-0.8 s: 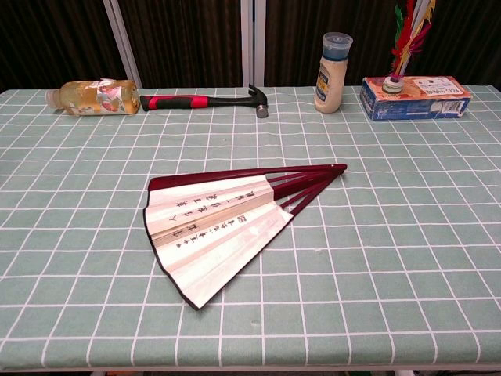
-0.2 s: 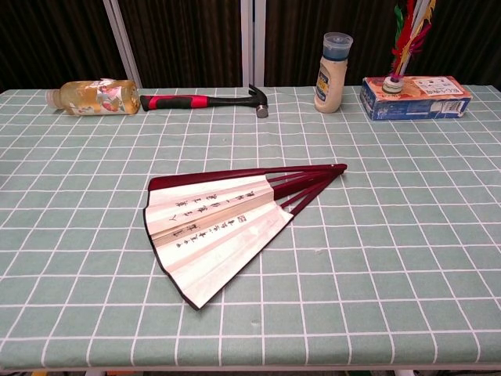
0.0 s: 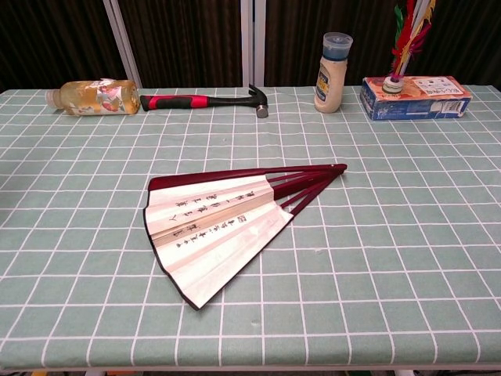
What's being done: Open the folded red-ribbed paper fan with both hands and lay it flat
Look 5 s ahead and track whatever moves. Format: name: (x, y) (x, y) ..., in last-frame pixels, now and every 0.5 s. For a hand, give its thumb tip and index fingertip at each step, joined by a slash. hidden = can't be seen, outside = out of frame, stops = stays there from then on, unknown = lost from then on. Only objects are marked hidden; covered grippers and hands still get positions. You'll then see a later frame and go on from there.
red-ribbed paper folding fan: (225, 222) (225, 222) (225, 222) (225, 222) (225, 222) (223, 225) (210, 214) (181, 148) (162, 83) (168, 53) (184, 35)
left robot hand: outside (162, 147)/(195, 114) (190, 157)/(217, 133) (221, 170)/(243, 153) (234, 182)/(256, 165) (237, 188)/(255, 168) (237, 170)/(247, 152) (215, 100)/(217, 80) outside outside outside
right robot hand: outside outside outside outside outside outside outside outside (422, 100)/(387, 56) (372, 81)/(344, 46) (297, 53)/(284, 29)

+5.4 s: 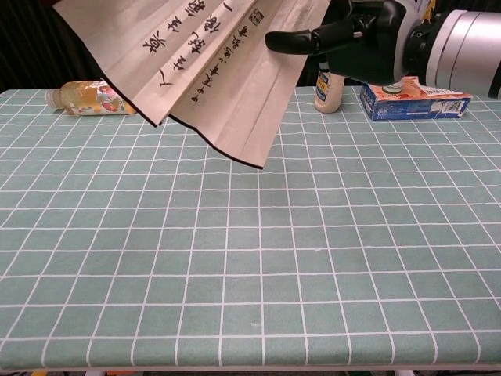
red-ribbed paper folding fan: (198, 35) (215, 39) (243, 46) (256, 53) (265, 67) (266, 87) (273, 110) (293, 161) (302, 199) (297, 208) (297, 208)
left robot hand: outside outside outside (162, 32)/(155, 11) (146, 80)/(149, 50) (143, 107)/(152, 82) (140, 145)/(172, 97) (143, 171)/(195, 98) (137, 159)/(187, 71) (124, 125)/(156, 30) outside
right robot hand: (267, 39)/(280, 20) (271, 24)/(292, 12) (308, 32)/(333, 11) (343, 37)/(369, 11) (378, 40)/(388, 9) (385, 56)/(385, 20) (405, 87)/(391, 64) (432, 163)/(399, 101) (454, 210)/(405, 122) (464, 205)/(408, 126) outside

